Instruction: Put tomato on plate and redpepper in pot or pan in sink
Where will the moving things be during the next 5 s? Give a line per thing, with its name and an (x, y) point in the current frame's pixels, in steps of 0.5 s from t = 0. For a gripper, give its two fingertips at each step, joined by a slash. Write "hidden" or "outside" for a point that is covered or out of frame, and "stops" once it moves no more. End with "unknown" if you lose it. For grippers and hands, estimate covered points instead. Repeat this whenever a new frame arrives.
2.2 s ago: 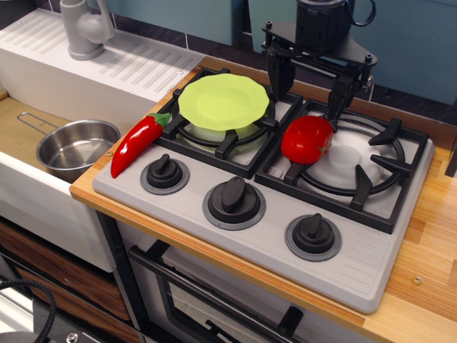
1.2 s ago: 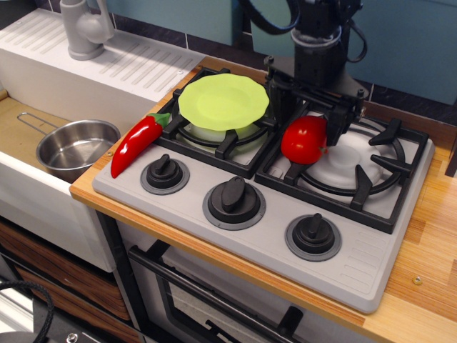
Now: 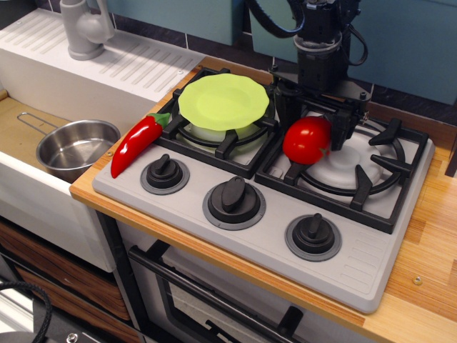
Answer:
red tomato: (308, 140) (306, 129) (295, 118) (266, 100) (246, 85) (235, 76) (230, 81) (234, 91) stops
black robot gripper: (288, 131)/(336, 149) (287, 119)/(332, 136) (279, 108)/(322, 127) (252, 91)/(291, 109) (233, 78)/(269, 94) (224, 70)/(257, 85) (219, 70)/(252, 85) (220, 71)/(254, 85) (217, 60)/(253, 74) (208, 51)/(244, 63) (196, 49)/(231, 60)

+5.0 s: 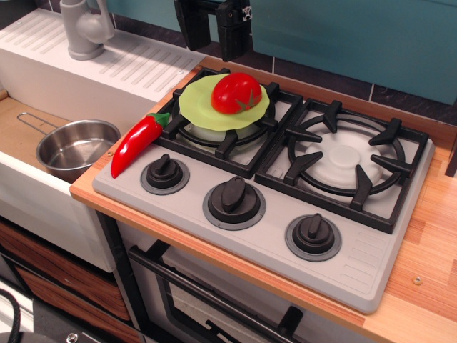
black robot gripper: (196, 49)/(231, 60) (170, 52)/(204, 62) (131, 55)/(164, 69) (116, 67)/(149, 84) (117, 84)/(149, 103) (118, 101)/(149, 122) (117, 112)/(147, 133) (114, 113)/(142, 134) (118, 129)/(146, 149) (122, 139)/(150, 157) (121, 142)/(144, 157)

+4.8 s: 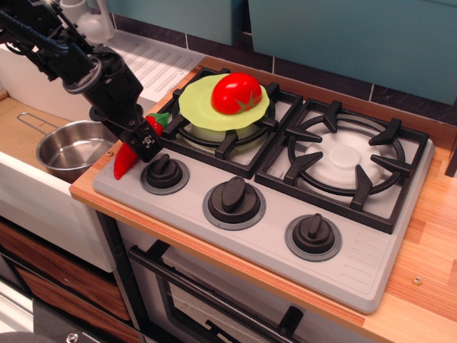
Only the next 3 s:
red chili pepper: (139, 142) (128, 136) (114, 108) (98, 91) (93, 89) (90, 106) (96, 121)
black robot gripper: (124, 140)/(151, 158) (115, 139)/(132, 150) (99, 111)/(115, 123) (82, 94)/(98, 105) (78, 91)/(94, 102) (75, 107)/(91, 118) (81, 121)/(96, 132)

